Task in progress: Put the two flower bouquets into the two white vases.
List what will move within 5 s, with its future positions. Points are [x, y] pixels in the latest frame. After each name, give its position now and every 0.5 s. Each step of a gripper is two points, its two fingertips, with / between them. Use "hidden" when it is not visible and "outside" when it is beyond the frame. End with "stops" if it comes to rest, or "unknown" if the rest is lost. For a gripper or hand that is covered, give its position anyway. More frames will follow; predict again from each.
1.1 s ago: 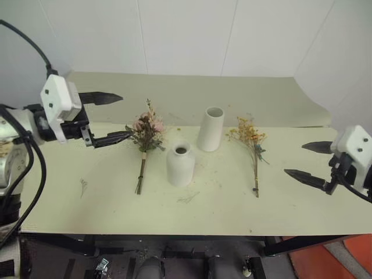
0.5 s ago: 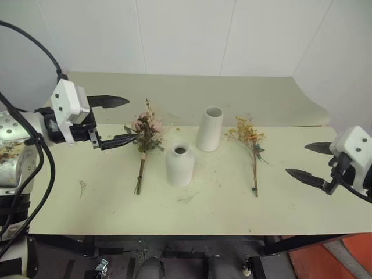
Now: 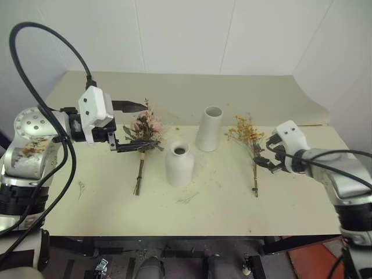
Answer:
yellow flower bouquet: [250, 149] [250, 149] [261, 97] [269, 34] [246, 40] [223, 46] [219, 61] [212, 85] [210, 90] [213, 90] [214, 91]
left gripper: [149, 108]/[159, 142] [148, 117]/[154, 149] [147, 118]/[153, 150] [146, 116]/[153, 148] [137, 113]/[145, 146] [127, 111]/[136, 144] [124, 114]/[135, 145] [118, 106]/[132, 134] [116, 127]/[134, 141] [130, 152]/[147, 159] [142, 158]/[153, 162]
right gripper: [267, 143]/[253, 159] [256, 147]/[249, 162] [267, 112]/[262, 119] [271, 55]/[266, 56] [248, 64]/[242, 64] [224, 73]/[219, 72] [221, 85]/[212, 85] [238, 103]/[219, 108] [251, 121]/[234, 138] [251, 128]/[236, 153] [252, 126]/[236, 152]

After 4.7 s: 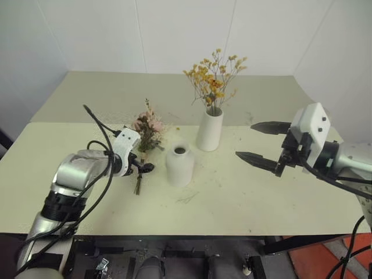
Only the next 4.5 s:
pink rose bouquet: [145, 142] [146, 141] [131, 68] [146, 42] [167, 49] [176, 58] [182, 70] [177, 75] [174, 83] [177, 100]
left gripper: [137, 160]/[154, 167] [145, 156]/[153, 158] [137, 86]/[143, 86] [154, 64]/[160, 64] [174, 75]/[179, 76] [182, 87]/[187, 87] [186, 97]/[192, 100] [186, 103]/[189, 112] [182, 107]/[185, 123] [172, 115]/[181, 133]
right gripper: [250, 127]/[235, 153] [253, 126]/[237, 151] [266, 133]/[249, 158] [275, 145]/[257, 170] [281, 151]/[262, 176] [284, 150]/[264, 174] [286, 149]/[266, 173] [286, 152]/[268, 179] stops

